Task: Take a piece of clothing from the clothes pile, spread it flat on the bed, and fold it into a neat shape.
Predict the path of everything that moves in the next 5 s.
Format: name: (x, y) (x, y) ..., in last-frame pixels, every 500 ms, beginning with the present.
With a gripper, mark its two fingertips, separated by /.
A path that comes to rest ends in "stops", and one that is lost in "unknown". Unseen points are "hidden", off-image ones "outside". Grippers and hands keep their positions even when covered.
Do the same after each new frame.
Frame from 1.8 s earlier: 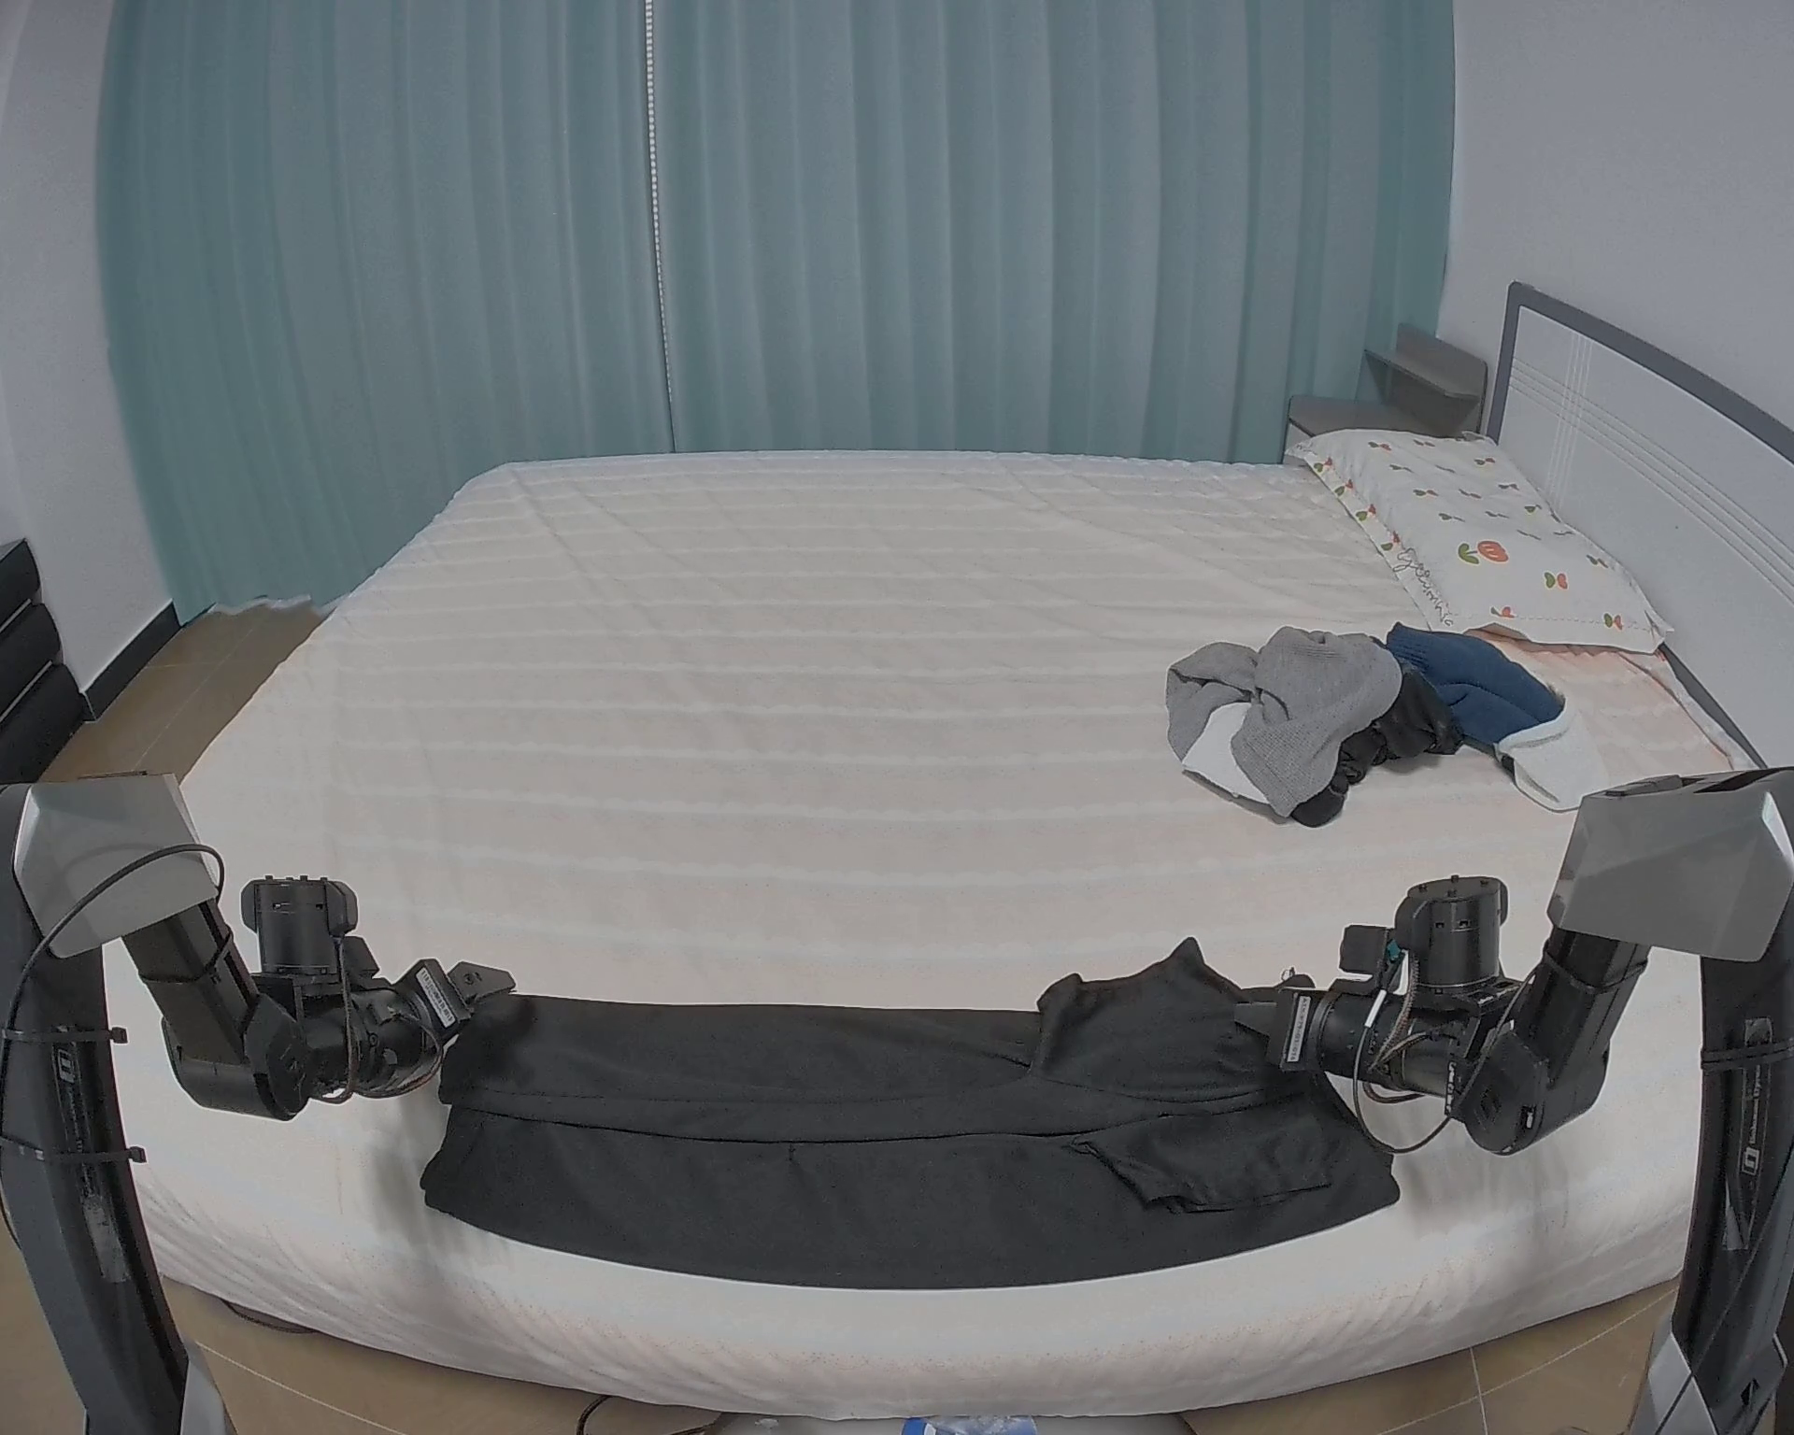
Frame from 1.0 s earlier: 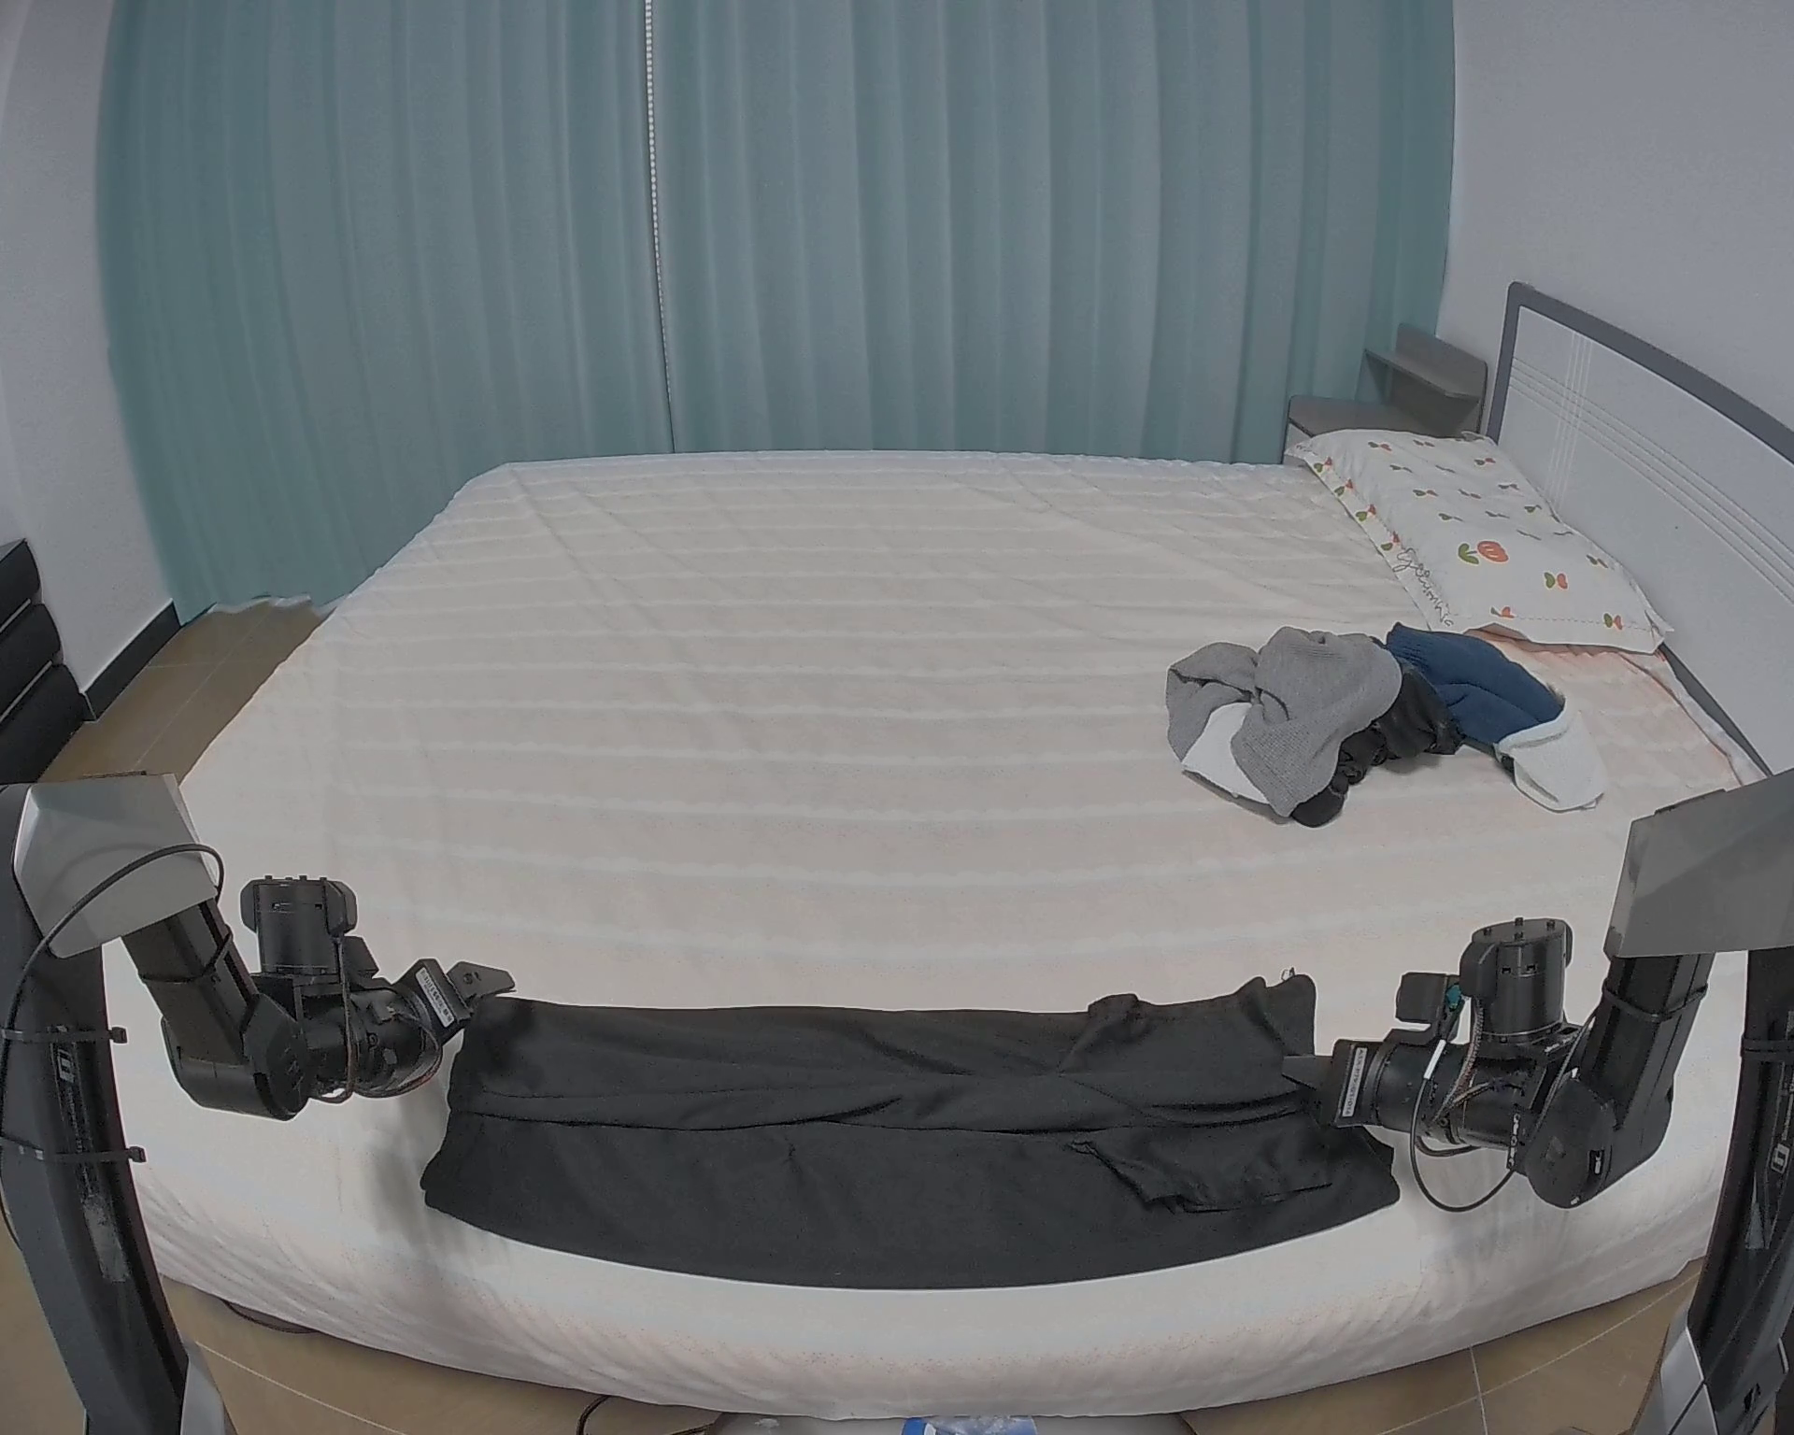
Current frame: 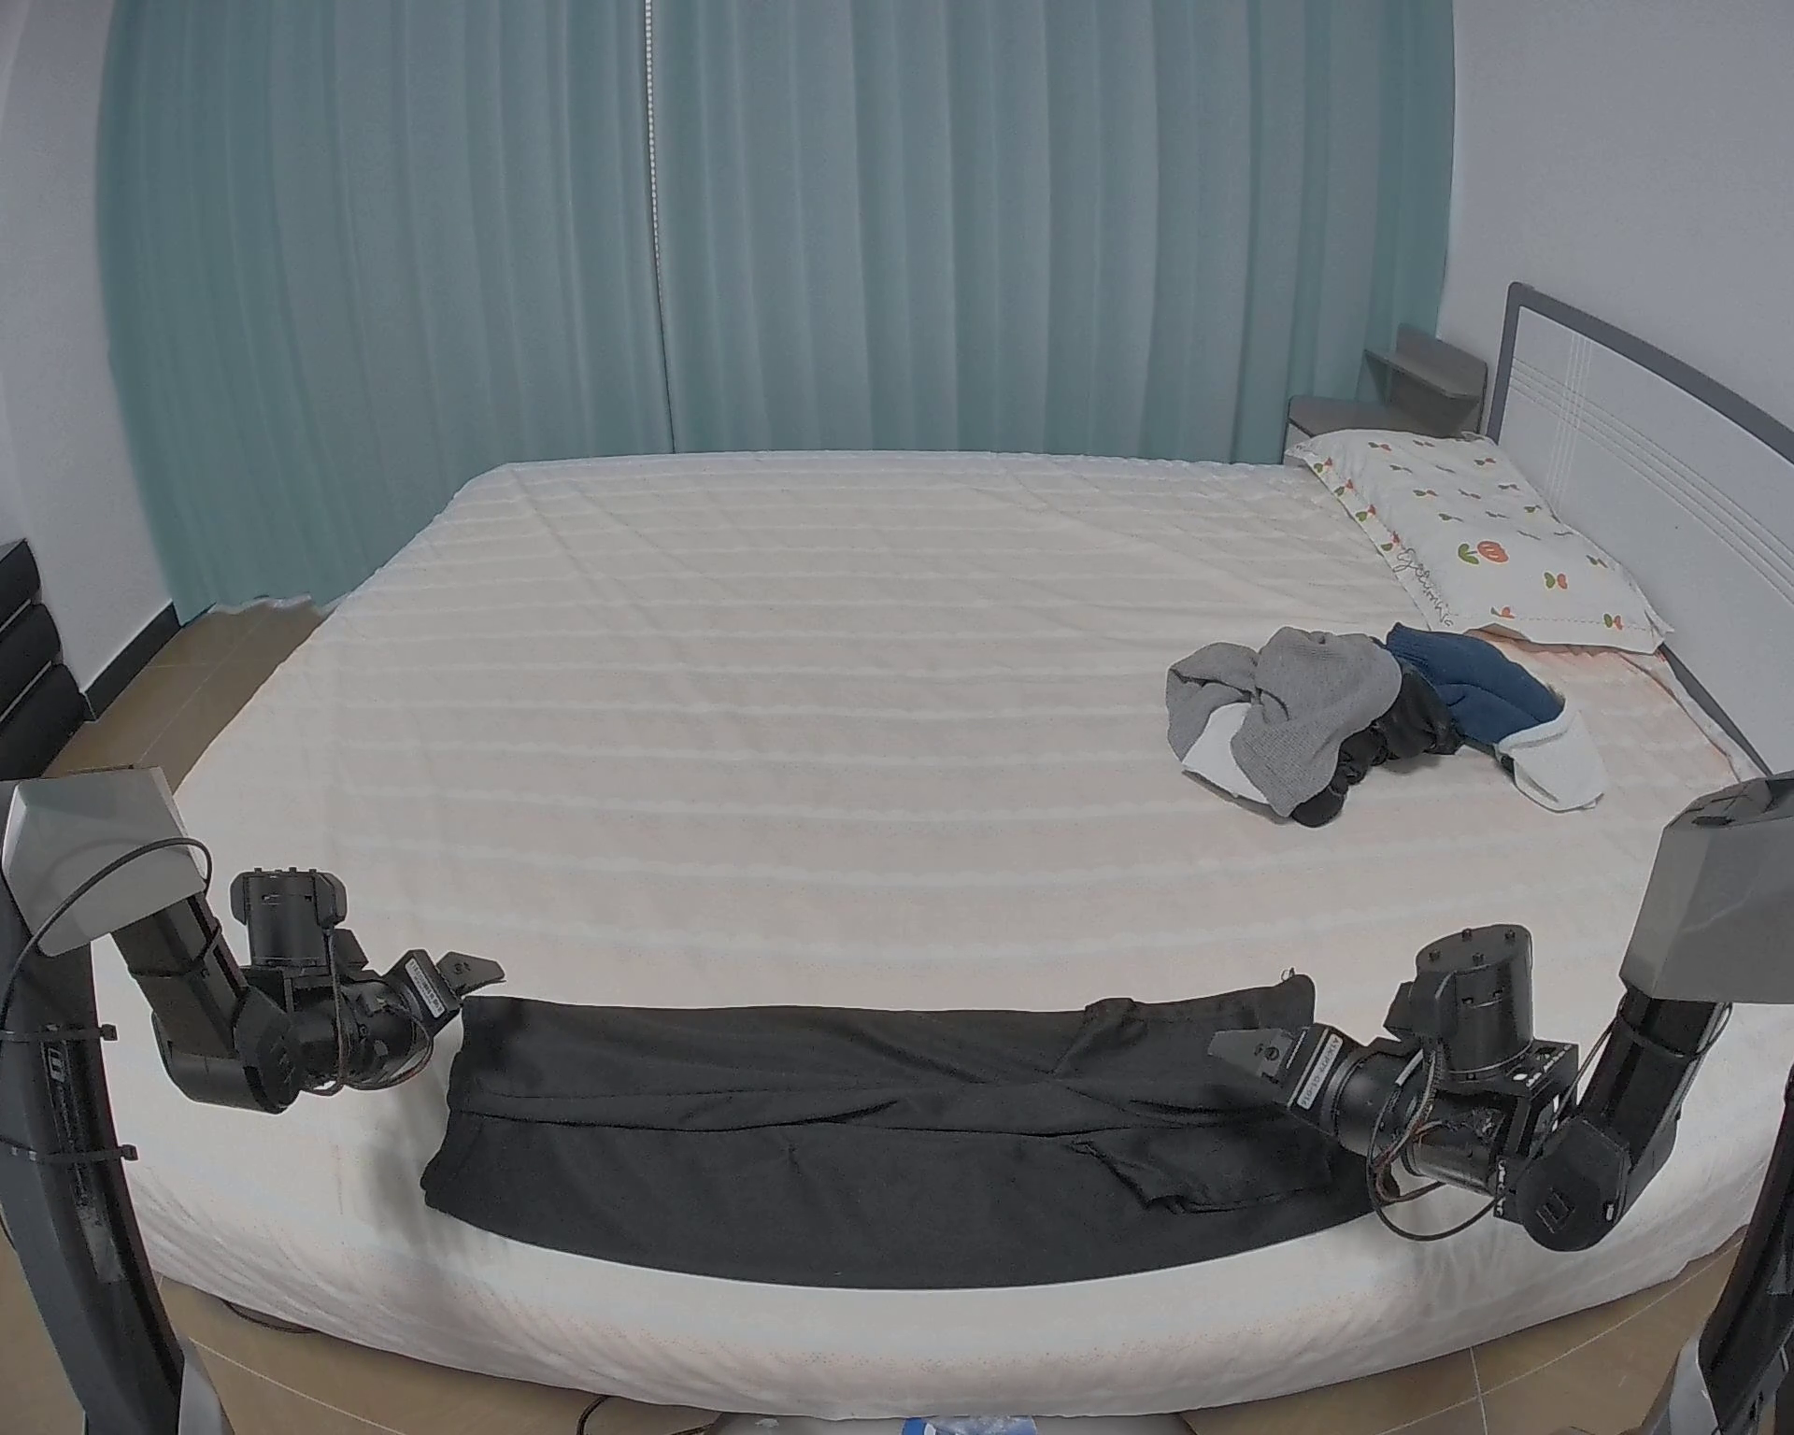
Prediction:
black shirt: (914, 1135) (914, 1135) (914, 1135) (914, 1135) (914, 1135) (914, 1135) (914, 1135) (913, 1131) (907, 1109) (900, 1092) (893, 1075)
robot's left gripper: (426, 1040)/(498, 974) (421, 1034)/(492, 968) (420, 1035)/(491, 970) (400, 1023)/(472, 958) (399, 1063)/(480, 1003) (435, 1099)/(523, 1047) (462, 1085)/(498, 1065) (465, 1056)/(470, 1053) (459, 910)/(462, 905) (452, 844)/(455, 839) (443, 843)/(445, 838)
robot's right gripper: (1223, 1027)/(1316, 1082) (1188, 1008)/(1268, 1103) (1156, 1013)/(1236, 1106) (1193, 1068)/(1197, 1073) (1203, 1062)/(1208, 1067) (1209, 1050)/(1213, 1055) (1207, 1047)/(1211, 1053) (1209, 1031)/(1213, 1036) (1226, 873)/(1230, 878) (1227, 825)/(1231, 829) (1212, 825)/(1216, 829)

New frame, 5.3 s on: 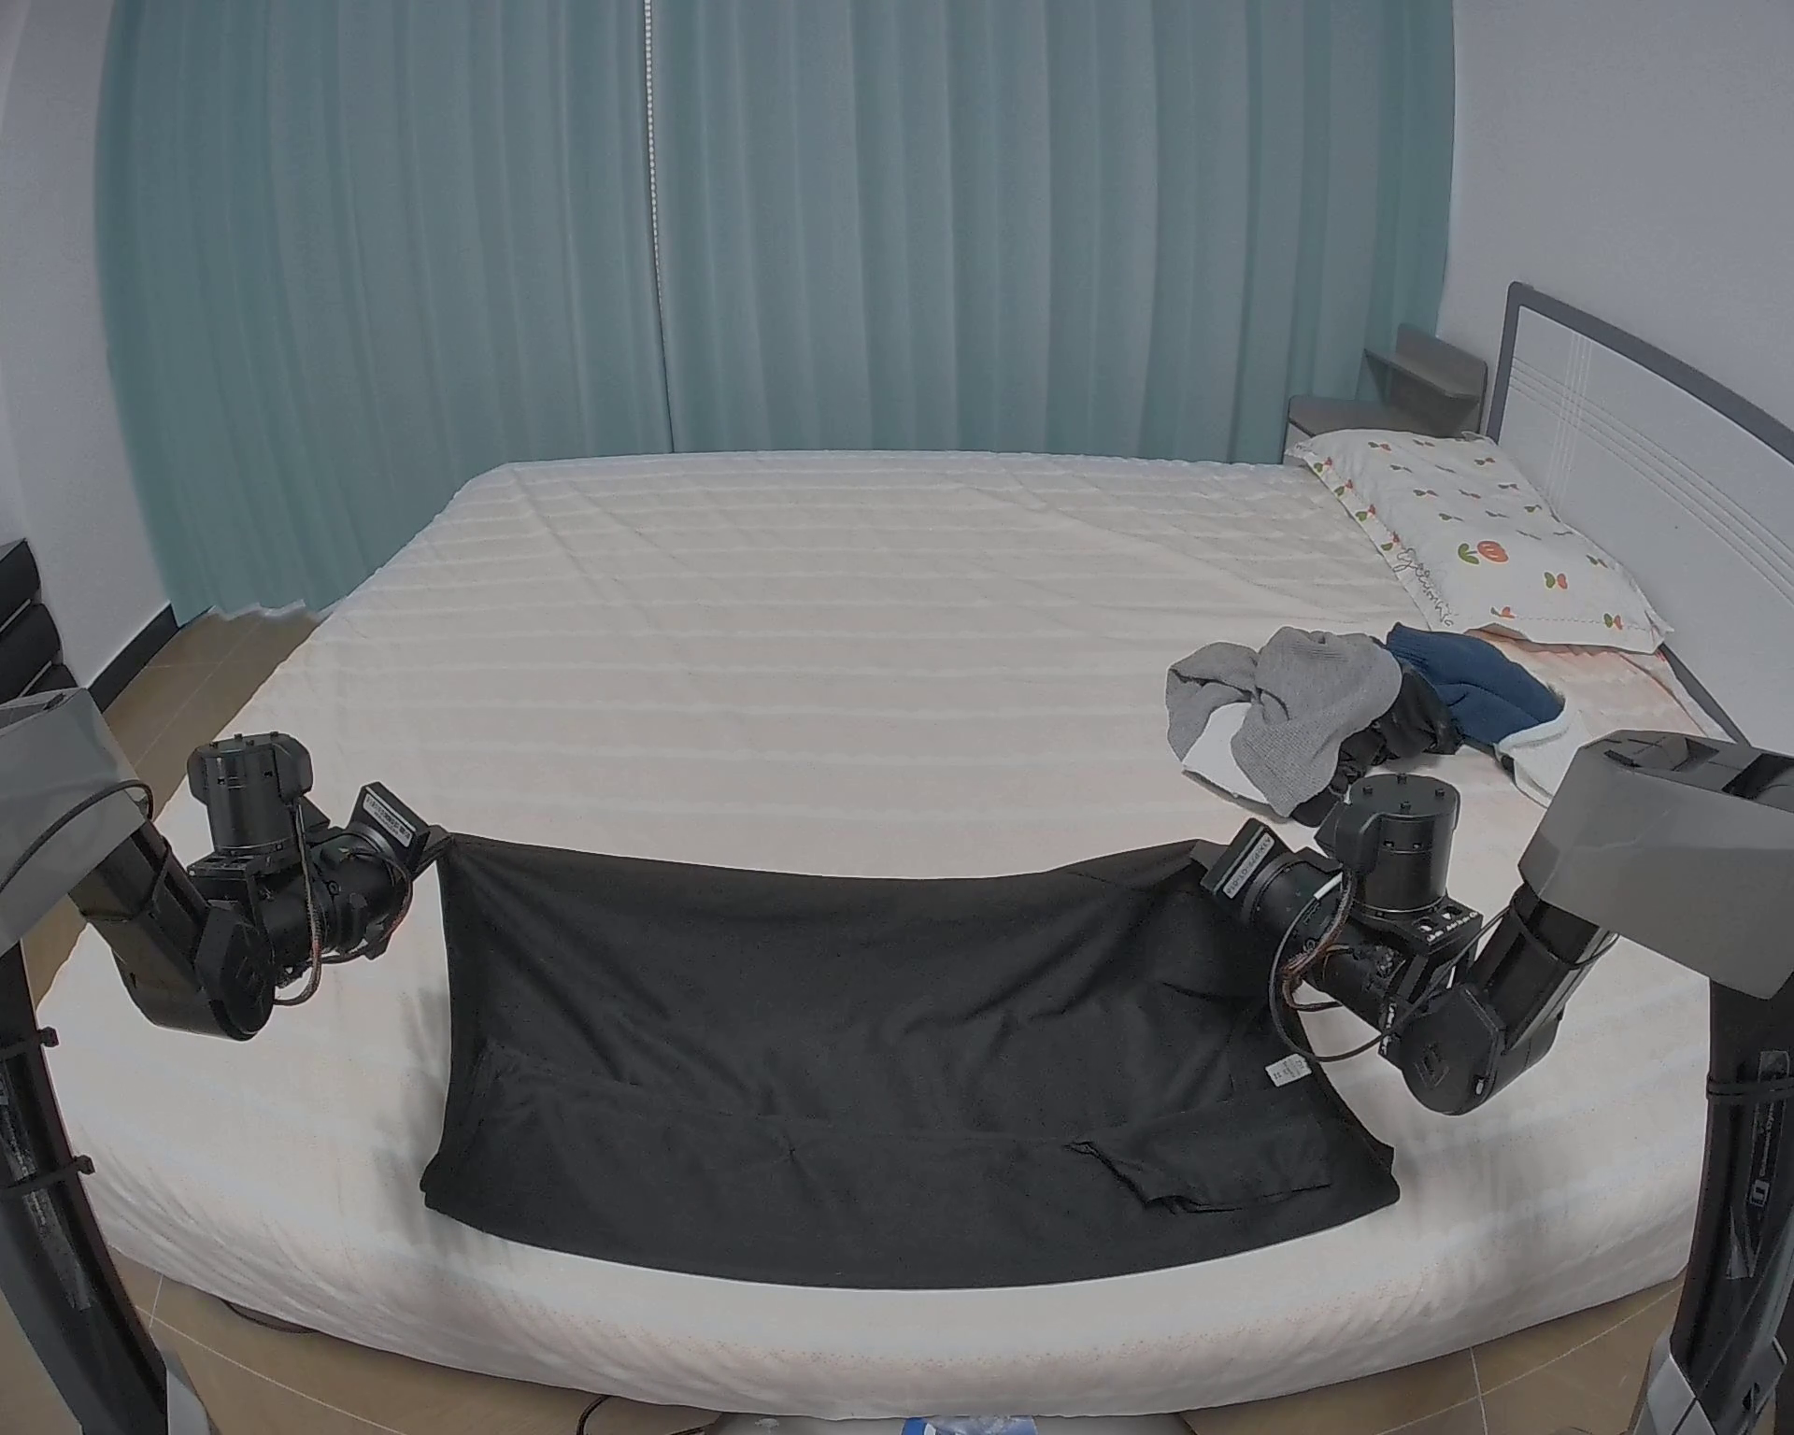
black shirt: (889, 1065) (894, 1093) (910, 1113) (922, 1129) stops
robot's left gripper: (441, 844)/(443, 838) (443, 889)/(447, 885) (444, 992)/(449, 990) (453, 1065)/(464, 1060) (411, 1076)/(501, 1031) (427, 1042)/(503, 974) (435, 1051)/(510, 984) (436, 1054)/(512, 987) (440, 1045)/(515, 978) (474, 1029)/(495, 1011) (467, 982)/(471, 978)
robot's right gripper: (1206, 836)/(1209, 840) (1221, 914)/(1225, 917) (1230, 1026)/(1235, 1028) (1224, 1090)/(1231, 1091) (1198, 1023)/(1289, 1052) (1232, 965)/(1309, 1016) (1228, 988)/(1292, 1029) (1261, 1012)/(1265, 1015) (1236, 993)/(1307, 1039) (1301, 978)/(1366, 1046) (1313, 990)/(1363, 1069)

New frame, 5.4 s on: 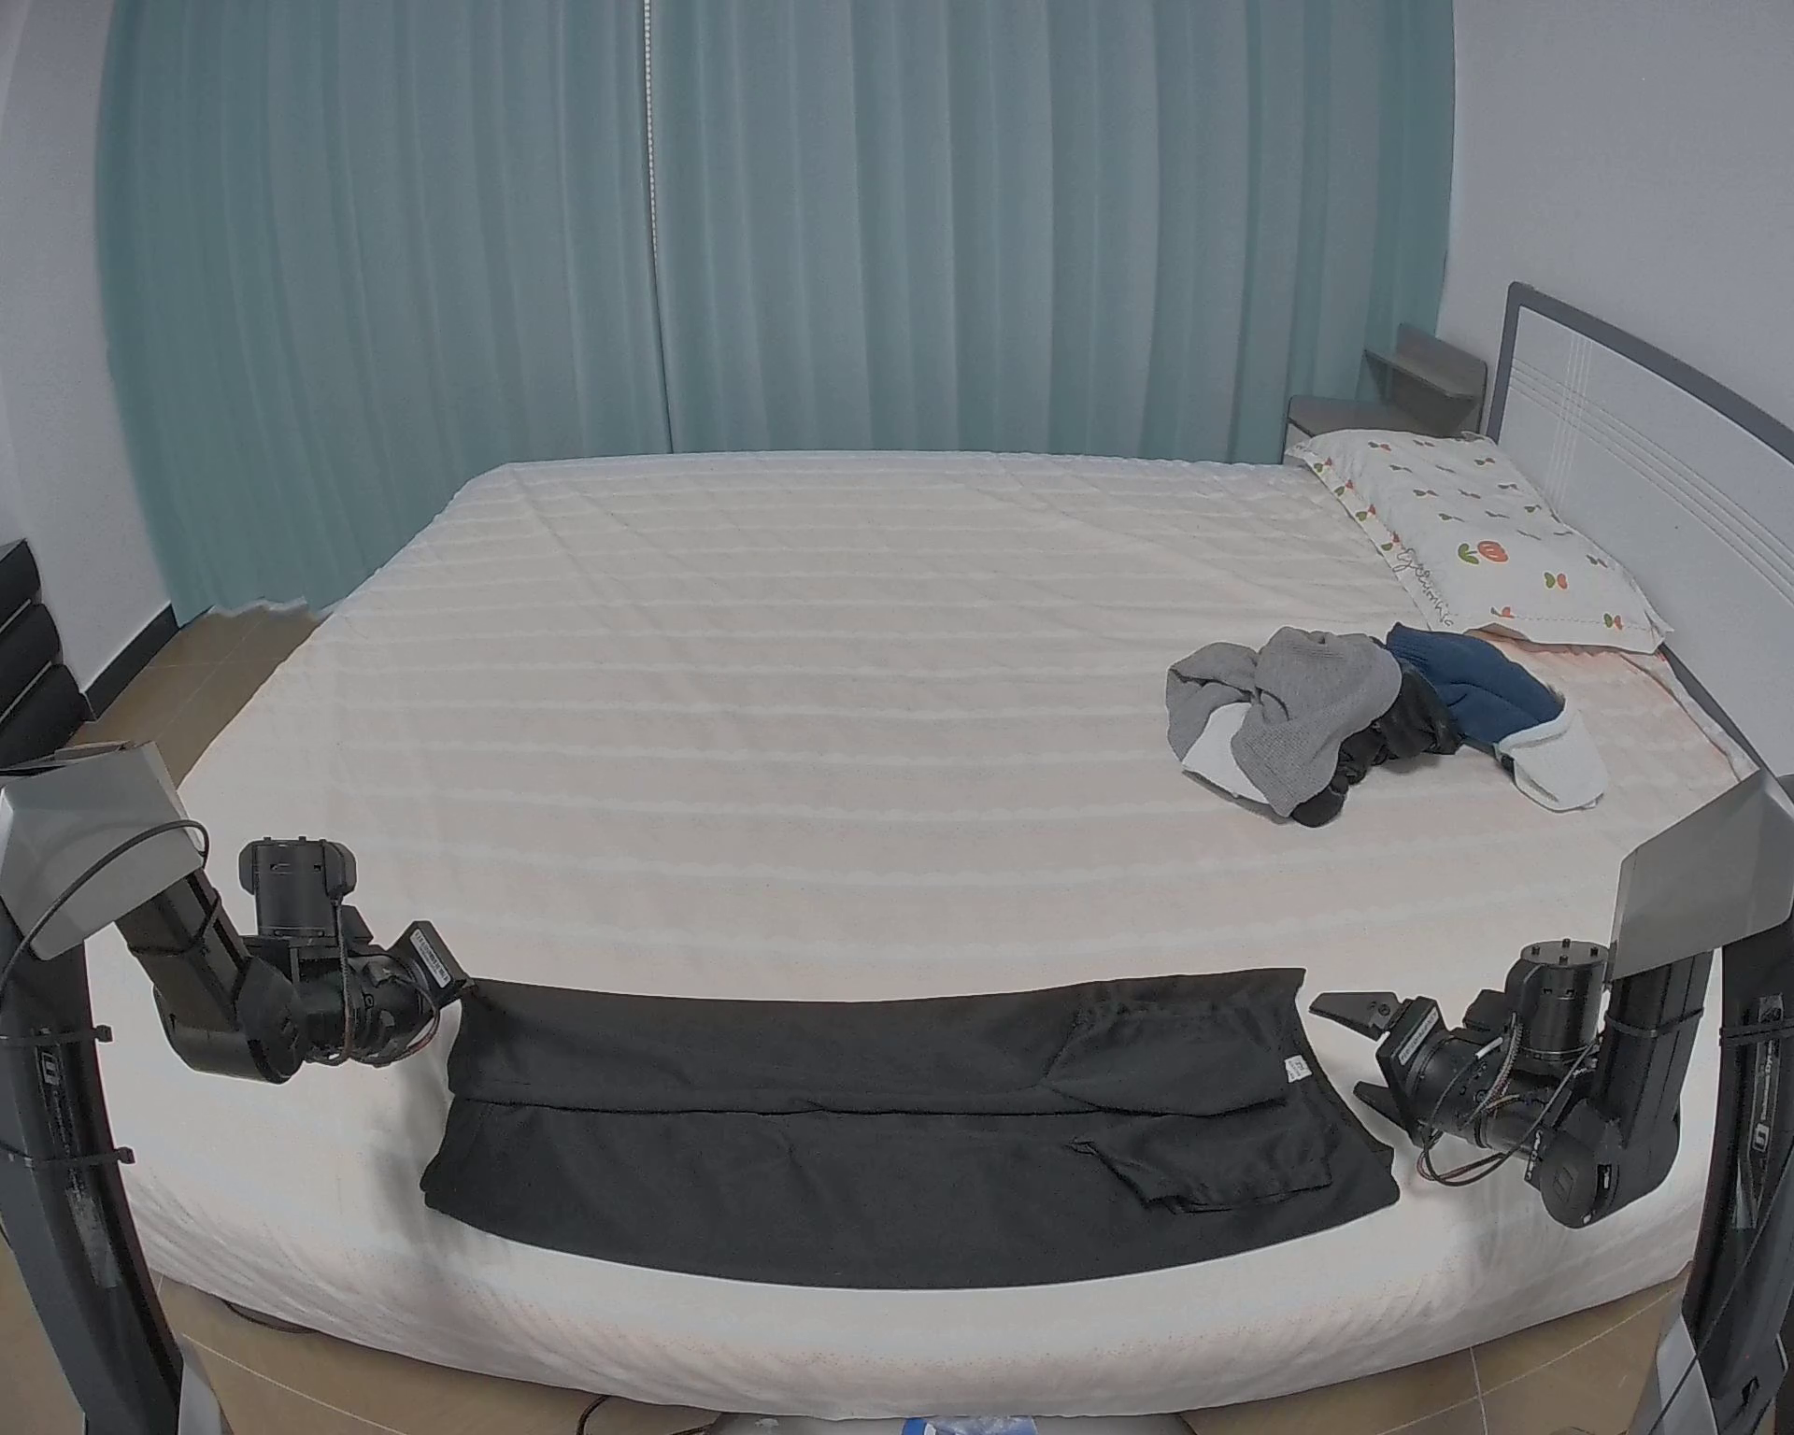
black shirt: (914, 1127) (915, 1127) (917, 1127) (917, 1127) (917, 1127) (917, 1127) (918, 1127) (919, 1125) (923, 1104) (923, 1090) (877, 1090)
robot's left gripper: (465, 988)/(469, 984) (433, 1029)/(501, 959) (443, 1061)/(517, 1008) (444, 1074)/(525, 1037) (455, 1085)/(544, 1066) (461, 1095)/(551, 1080) (502, 1088)/(509, 1087) (498, 1089)/(506, 1088) (500, 1083)/(507, 1082) (516, 1070)/(523, 1068) (514, 1034)/(520, 1032)

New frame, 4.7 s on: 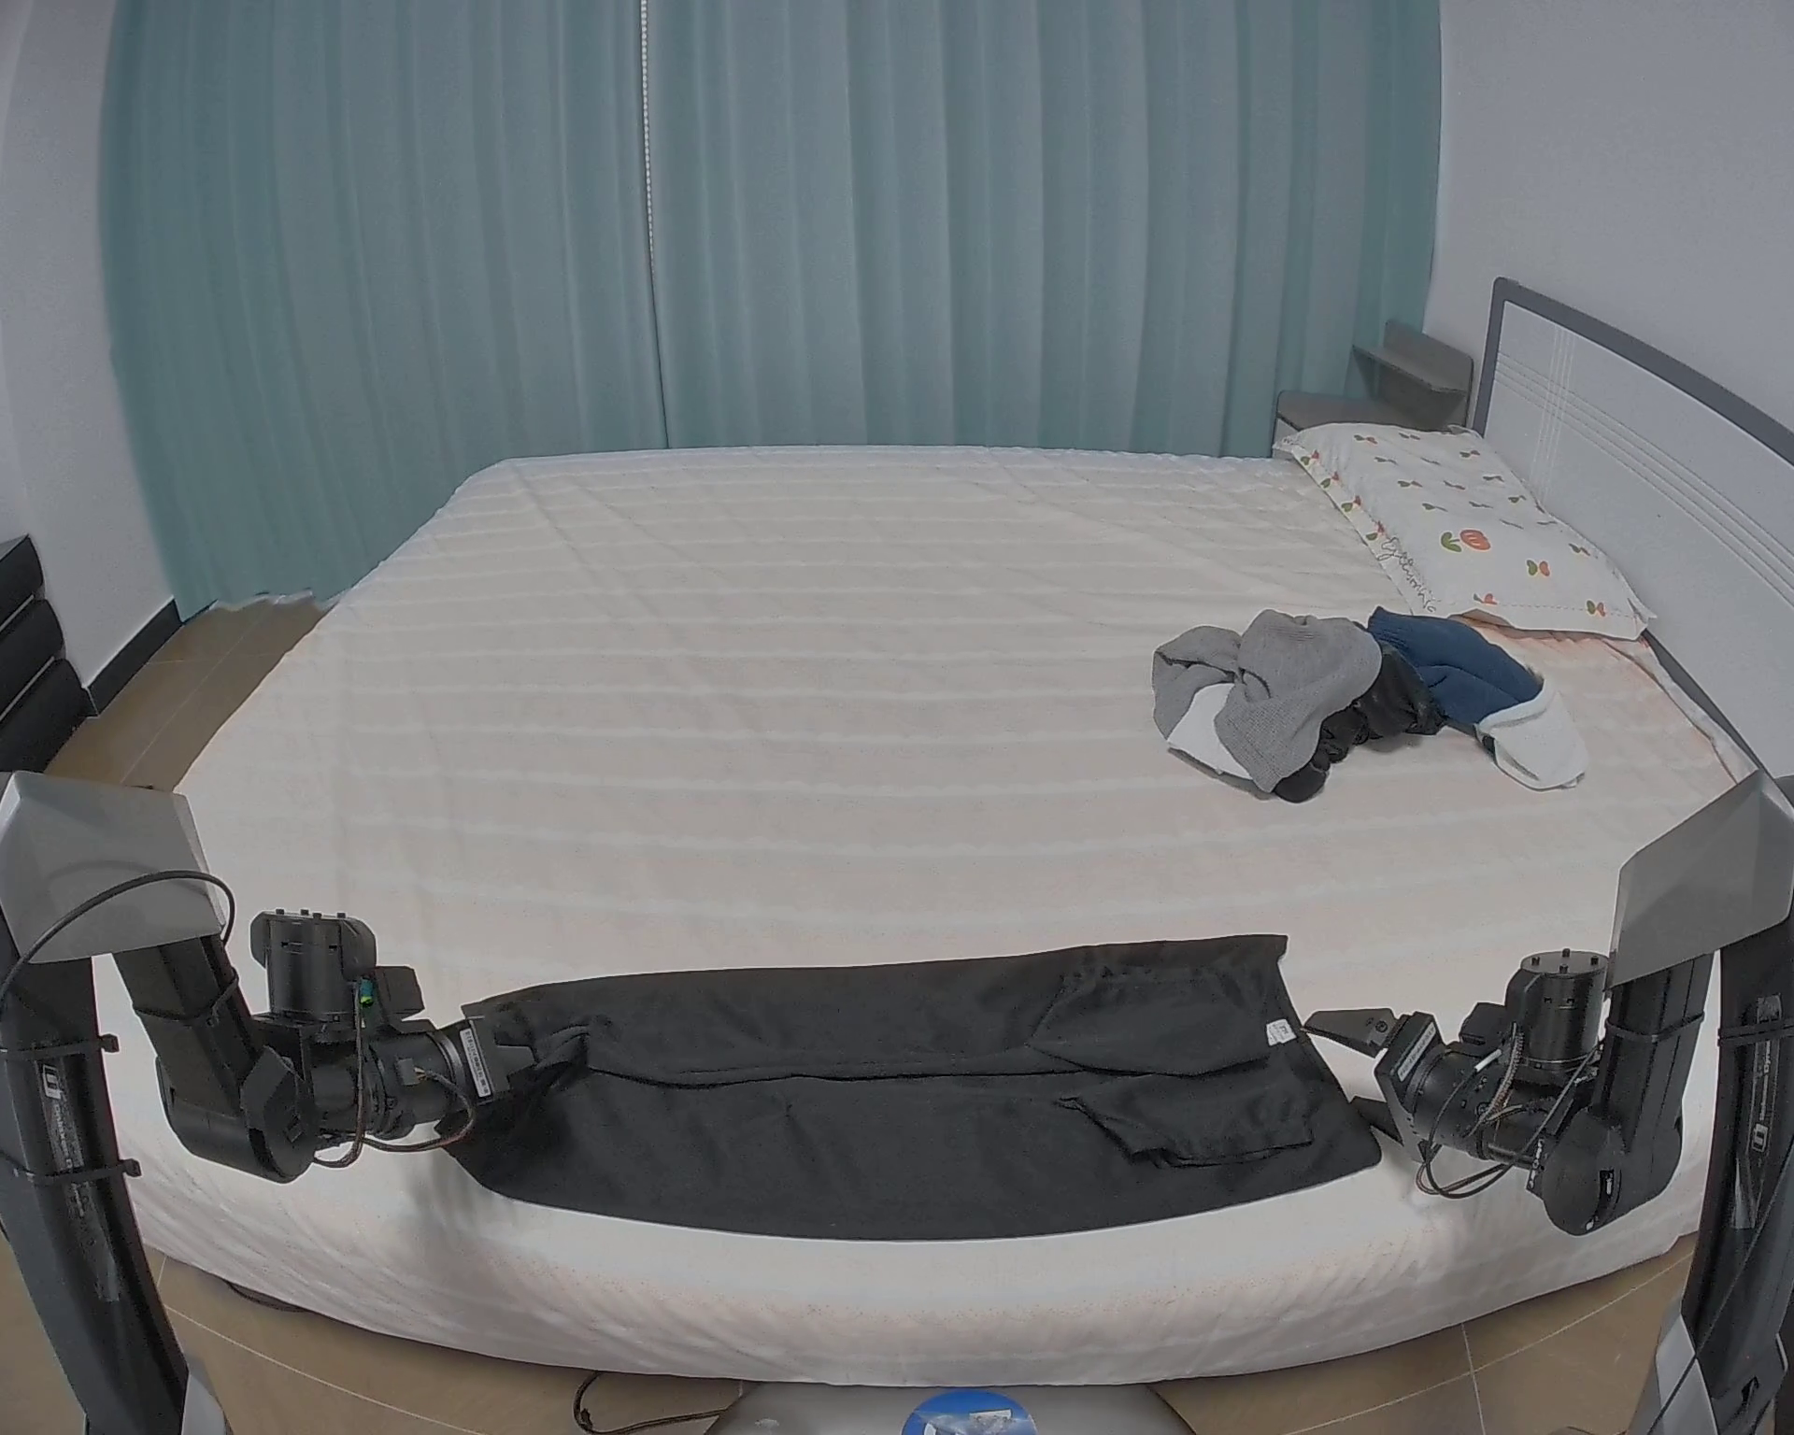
black shirt: (922, 1090) (847, 1090) (783, 1087) (719, 1085) (656, 1082) (653, 1079) (649, 1075) (654, 1067) (670, 1051) (792, 1057) (915, 1064)
robot's left gripper: (521, 1060)/(528, 1058) (508, 1007)/(515, 1004) (573, 1005)/(582, 1004) (674, 996)/(683, 995) (741, 982)/(751, 980) (705, 1034)/(830, 1016) (635, 1079)/(752, 1030) (584, 1076)/(680, 1011) (567, 1079)/(647, 1000) (552, 1067)/(617, 980) (555, 1069)/(624, 987)
robot's right gripper: (1315, 1010)/(1356, 1091) (1316, 1010)/(1356, 1091) (1315, 1010)/(1356, 1091) (1315, 1012)/(1356, 1093) (1314, 1015)/(1354, 1095) (1313, 1015)/(1354, 1095) (1314, 1015)/(1354, 1095) (1313, 1015)/(1354, 1095) (1313, 1014)/(1355, 1093) (1297, 1010)/(1341, 1088) (1153, 1011)/(1214, 1063)

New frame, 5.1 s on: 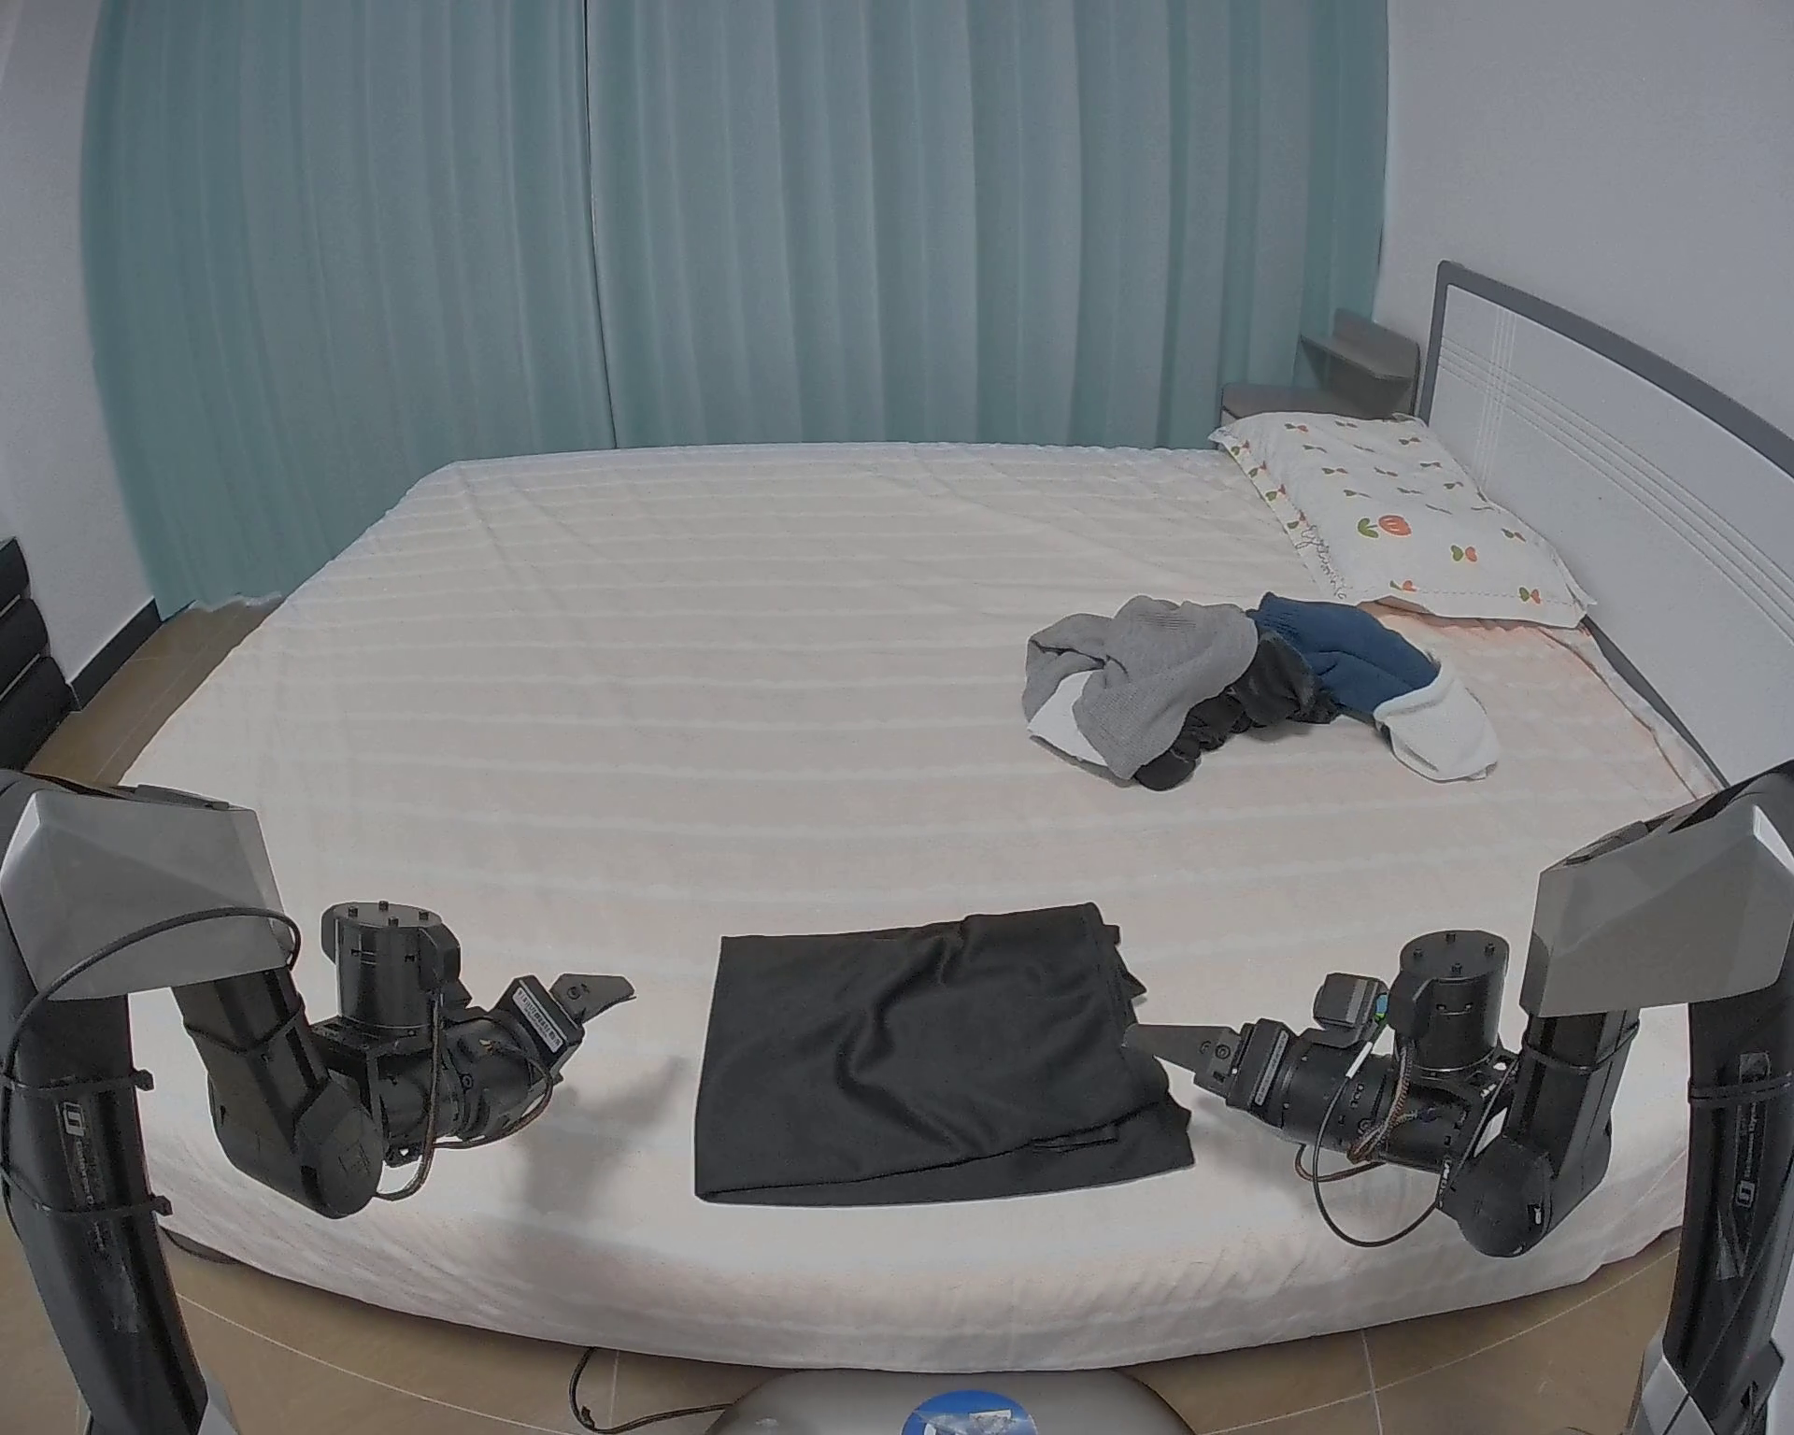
black shirt: (939, 1065) (958, 1069) (977, 1073) (993, 1076) (997, 1076) (1002, 1079) (1006, 1092) (1009, 1107) stops
robot's right gripper: (1140, 1016)/(1206, 1060) (1161, 1037)/(1233, 1067) (1159, 1020)/(1231, 1047) (1144, 1057)/(1187, 1069) (1183, 1059)/(1189, 1061) (1218, 1107)/(1224, 1107) (1199, 1059)/(1280, 1061) (1180, 948)/(1249, 982) (1123, 957)/(1187, 998) (1148, 972)/(1170, 986) (1187, 959)/(1191, 961)

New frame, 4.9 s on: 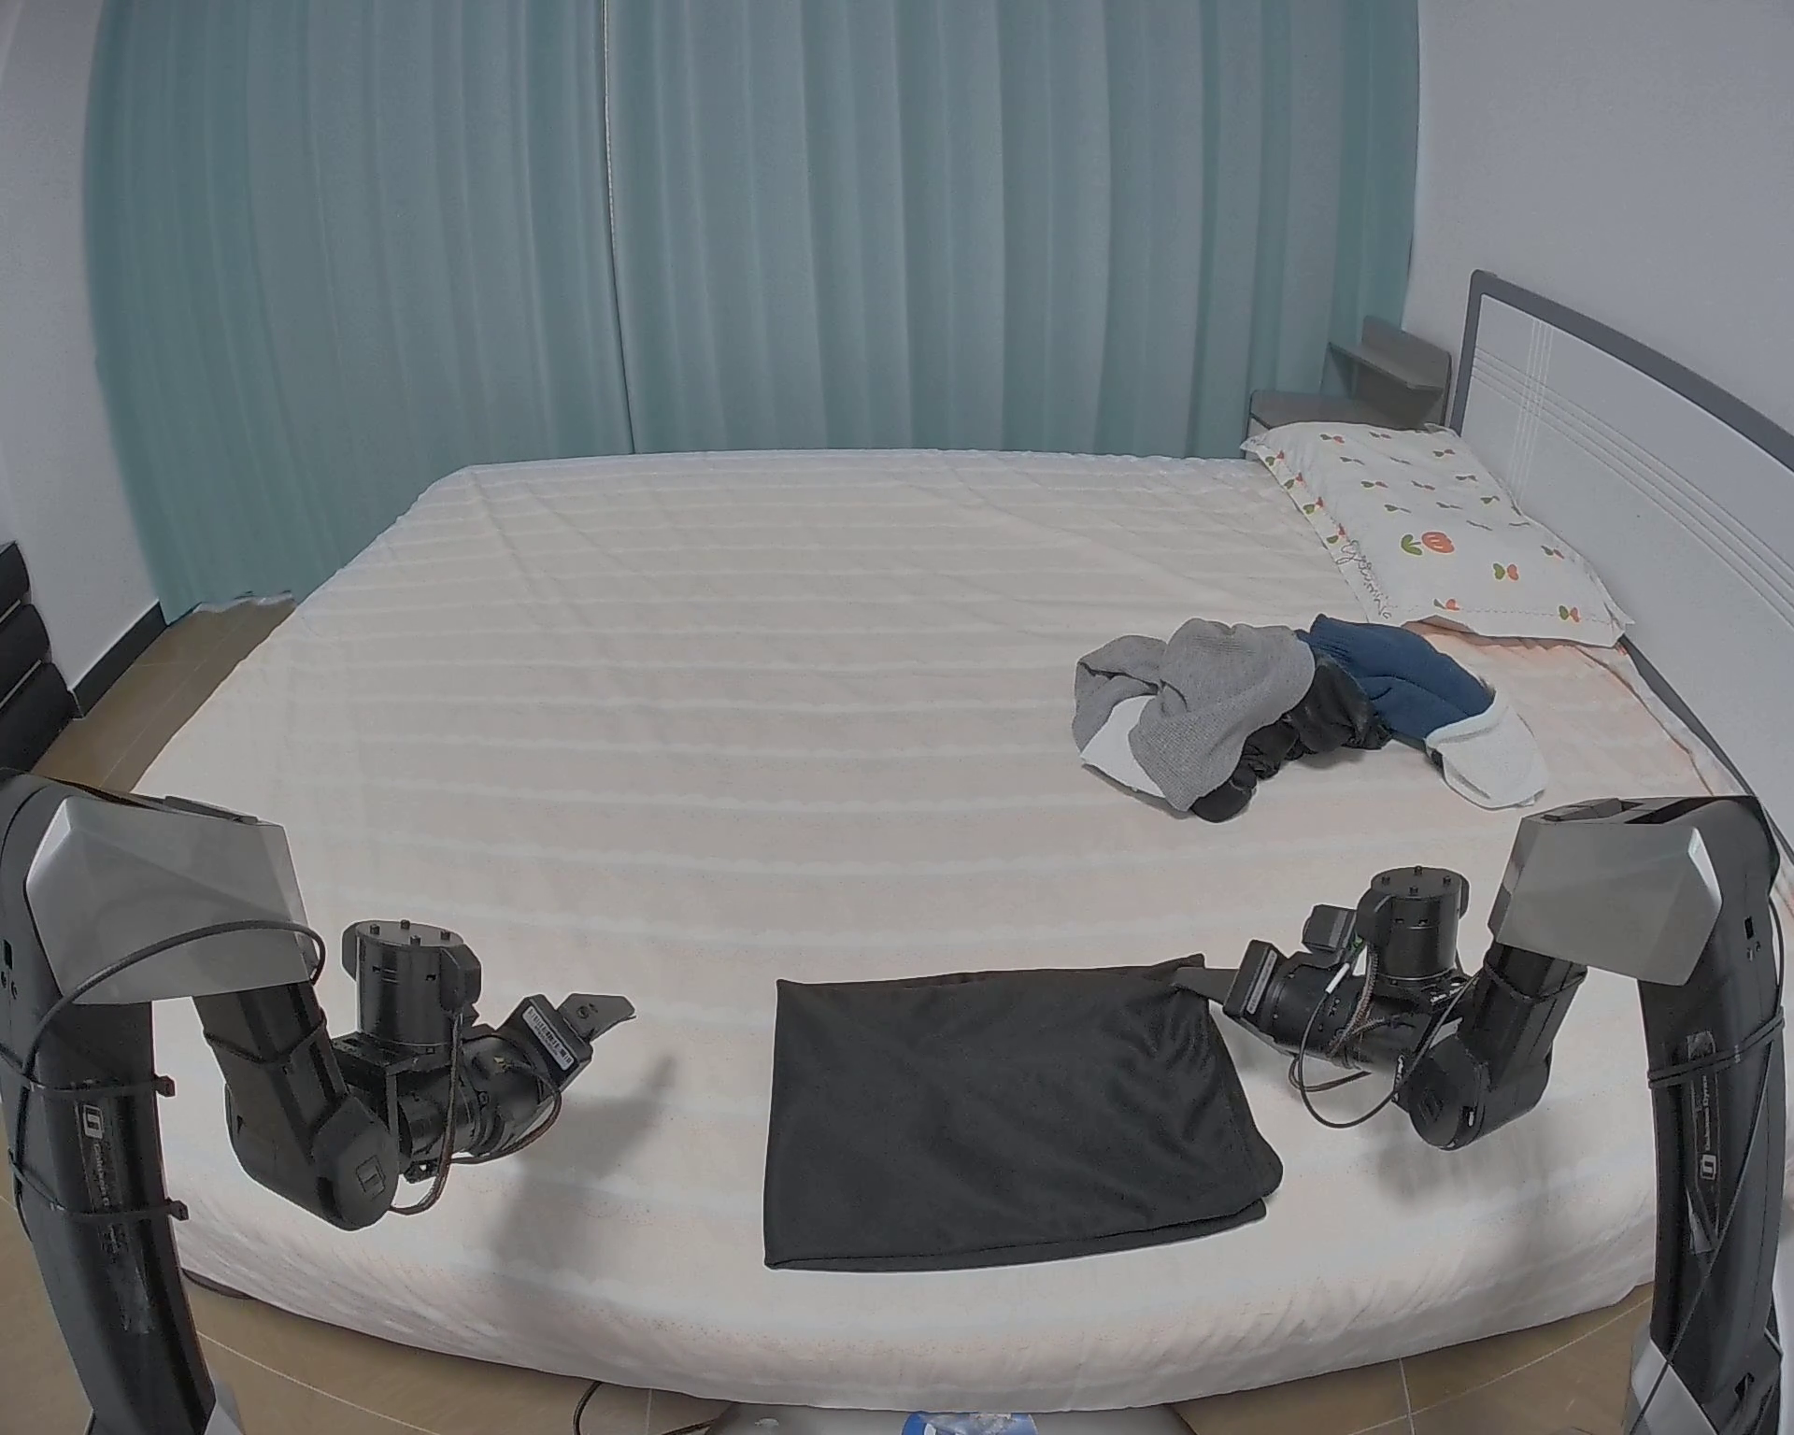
black shirt: (1012, 1115) (1015, 1115) (1013, 1098) (1009, 1065) (1004, 1031) (1007, 1031) (1009, 1031) (977, 1031) (914, 1040) (886, 1051) (886, 1051)
robot's left gripper: (553, 1088)/(627, 1010) (552, 1088)/(627, 1010) (553, 1089)/(628, 1011) (553, 1090)/(628, 1011) (551, 1089)/(626, 1011) (553, 1092)/(629, 1014) (554, 1091)/(630, 1014) (559, 1090)/(636, 1012) (562, 1085)/(637, 1007) (557, 1034)/(641, 966) (615, 1016)/(708, 971)
robot's right gripper: (1182, 962)/(1186, 965) (1200, 958)/(1204, 962) (1198, 953)/(1257, 1002) (1184, 1049)/(1256, 1076) (1221, 1053)/(1249, 1062) (1259, 1072)/(1263, 1072) (1229, 1059)/(1297, 1069) (1247, 943)/(1303, 1001) (1245, 933)/(1290, 1001) (1237, 940)/(1283, 1006) (1235, 947)/(1281, 1011)

